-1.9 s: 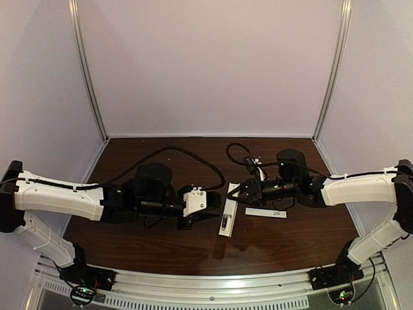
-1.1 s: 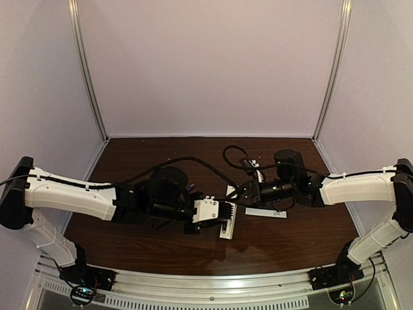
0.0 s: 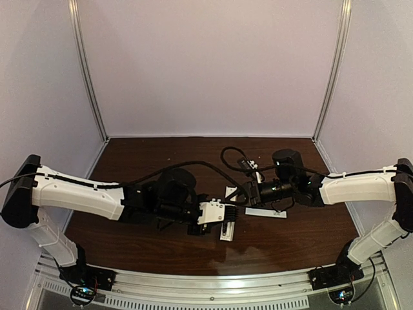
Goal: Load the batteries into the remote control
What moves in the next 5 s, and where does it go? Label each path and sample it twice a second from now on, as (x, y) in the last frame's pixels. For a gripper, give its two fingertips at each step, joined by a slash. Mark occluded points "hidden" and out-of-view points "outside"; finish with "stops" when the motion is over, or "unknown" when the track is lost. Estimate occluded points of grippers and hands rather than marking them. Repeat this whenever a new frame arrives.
white remote control: (230, 214) (230, 214) (231, 212) (243, 205) (252, 200) (252, 200) (252, 199) (249, 199) (241, 203) (235, 204) (233, 207)
purple battery: hidden hidden (190, 189) (190, 189) (190, 189) hidden hidden (184, 180) (194, 191) (220, 213) (226, 215)
robot's left gripper: (227, 220)/(227, 222) (228, 222)/(228, 223) (227, 215)/(227, 226) (191, 162)/(203, 176) (186, 183)/(195, 188) (186, 187)/(192, 190) (189, 188)/(190, 189) (182, 177)/(184, 178) (192, 194)/(194, 194) (221, 214)/(223, 215) (224, 219)/(226, 220)
robot's right gripper: (225, 201)/(227, 202) (226, 201)/(228, 202) (226, 198)/(228, 199) (246, 189)/(248, 190) (253, 187)/(255, 189) (253, 187)/(255, 189) (253, 185)/(255, 186) (250, 186)/(251, 188) (241, 190)/(243, 192) (235, 191)/(237, 194) (236, 193)/(237, 195)

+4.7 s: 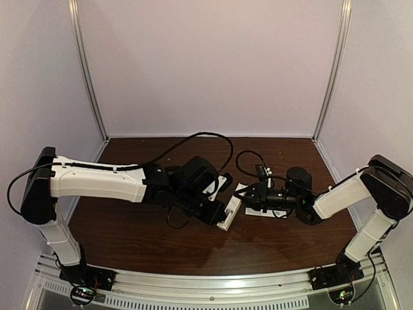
white remote control: (232, 207) (234, 207) (236, 207) (236, 206) (234, 207) (233, 211) (231, 215) (230, 218) stops
purple battery: (225, 215) (227, 216) (229, 216) (230, 215) (230, 217) (229, 223) hidden hidden hidden hidden hidden
robot's left gripper: (223, 217)/(225, 218) (225, 219)/(227, 220) (227, 221)/(229, 222) (226, 217)/(232, 220) (217, 191)/(228, 197) (216, 206)/(218, 220) (230, 234)/(228, 243) (229, 231)/(228, 240) (229, 231)/(228, 238) stops
robot's right gripper: (235, 193)/(236, 196) (236, 194)/(238, 197) (238, 195)/(239, 198) (239, 194)/(240, 197) (238, 193)/(238, 197) (236, 196)/(236, 200) (232, 200)/(232, 204) (230, 202)/(230, 206) stops

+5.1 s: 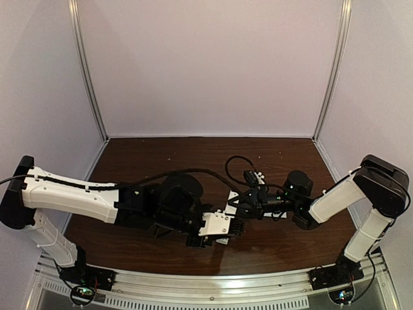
white remote control: (228, 218) (228, 218) (228, 218) (230, 208) (233, 204) (247, 190) (276, 182) (256, 196) (230, 208) (218, 214) (217, 210)
purple battery: hidden (226, 231) (226, 230) (228, 222) (230, 217) (243, 203) (271, 192) (253, 208) (230, 220) (217, 225) (215, 220)
robot's left gripper: (229, 233)/(229, 236) (230, 228)/(229, 233) (217, 200)/(219, 213) (199, 183)/(216, 209) (215, 200)/(227, 216) (211, 185)/(226, 202) (233, 184)/(245, 201) (223, 179)/(239, 191) (167, 176)/(185, 179) (177, 199)/(194, 203) (208, 203)/(223, 210)
robot's right gripper: (228, 202)/(228, 206) (227, 203)/(227, 207) (227, 202)/(227, 205) (230, 194)/(231, 196) (231, 190)/(231, 192) (250, 174)/(250, 176) (280, 171)/(281, 174) (261, 183)/(262, 185) (226, 201)/(228, 202) (216, 198)/(218, 200) (219, 196)/(221, 198)

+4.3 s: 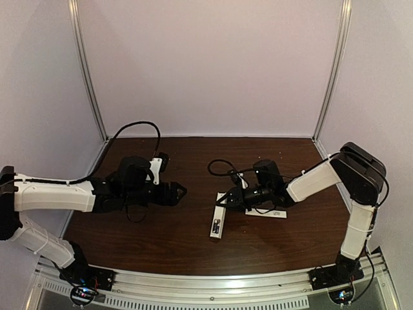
white remote control: (219, 215) (218, 211) (217, 207) (214, 210) (205, 218) (204, 227) (204, 230) stops
purple battery: (218, 226) (216, 222) (213, 218) hidden hidden hidden hidden hidden (192, 232) stops
robot's left gripper: (169, 188)/(186, 191) (202, 205)/(218, 212) (212, 206)/(225, 211) (213, 209)/(220, 213) (202, 218)/(207, 225) (203, 227)/(204, 234) (201, 227)/(201, 239) (200, 207)/(202, 228) (187, 187)/(194, 209) stops
robot's right gripper: (217, 203)/(220, 205) (219, 197)/(221, 199) (219, 195)/(221, 198) (222, 191)/(226, 197) (253, 174)/(260, 180) (269, 168)/(282, 169) (276, 162)/(293, 158) (269, 186)/(285, 171) (273, 211)/(283, 194) (274, 221)/(281, 206) (278, 221)/(284, 208)

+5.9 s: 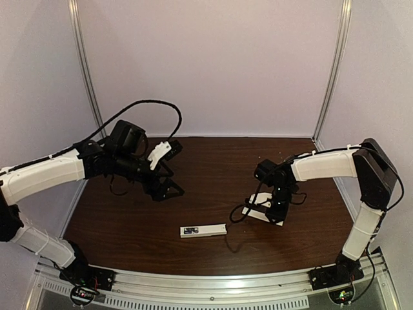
white battery cover: (263, 216) (247, 205) (223, 216) (202, 227) (201, 230) (201, 230) (201, 230) (203, 230) (208, 228) stops
robot's left gripper: (173, 175)/(183, 193) (164, 175)/(178, 188) (153, 183)/(170, 187) (148, 194)/(165, 195) (147, 193)/(164, 194) (147, 194)/(164, 195) (148, 193)/(164, 194) (147, 196)/(164, 197) (152, 204)/(167, 204) (157, 208)/(171, 208) (160, 208)/(176, 209)
robot's right gripper: (273, 223)/(275, 217) (259, 211)/(260, 204) (224, 229)/(223, 222) (216, 229)/(214, 222) (215, 232)/(213, 225) (215, 235)/(213, 224) (215, 236)/(213, 224) (213, 234)/(212, 227) (221, 233)/(221, 225) (218, 232)/(221, 213) (229, 188)/(249, 165)

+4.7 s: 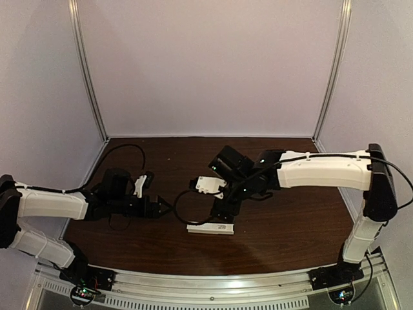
robot's left gripper: (158, 208)/(173, 208) (167, 209)/(181, 212) (177, 221)/(187, 223) (181, 224)/(189, 225) (185, 223)/(191, 224) (187, 224)/(192, 225) (189, 223)/(192, 224) (190, 223)/(192, 223) (191, 222)/(192, 222) (187, 216)/(199, 221) (208, 201)/(217, 220)
robot's right gripper: (214, 216)/(222, 191) (238, 185)/(262, 172) (242, 207)/(260, 207) (236, 219)/(247, 221) (231, 222)/(240, 225) (230, 226)/(237, 228) (230, 229)/(235, 231) (231, 228)/(234, 229) (232, 228)/(234, 229) (235, 219)/(243, 221) (259, 183)/(273, 187)

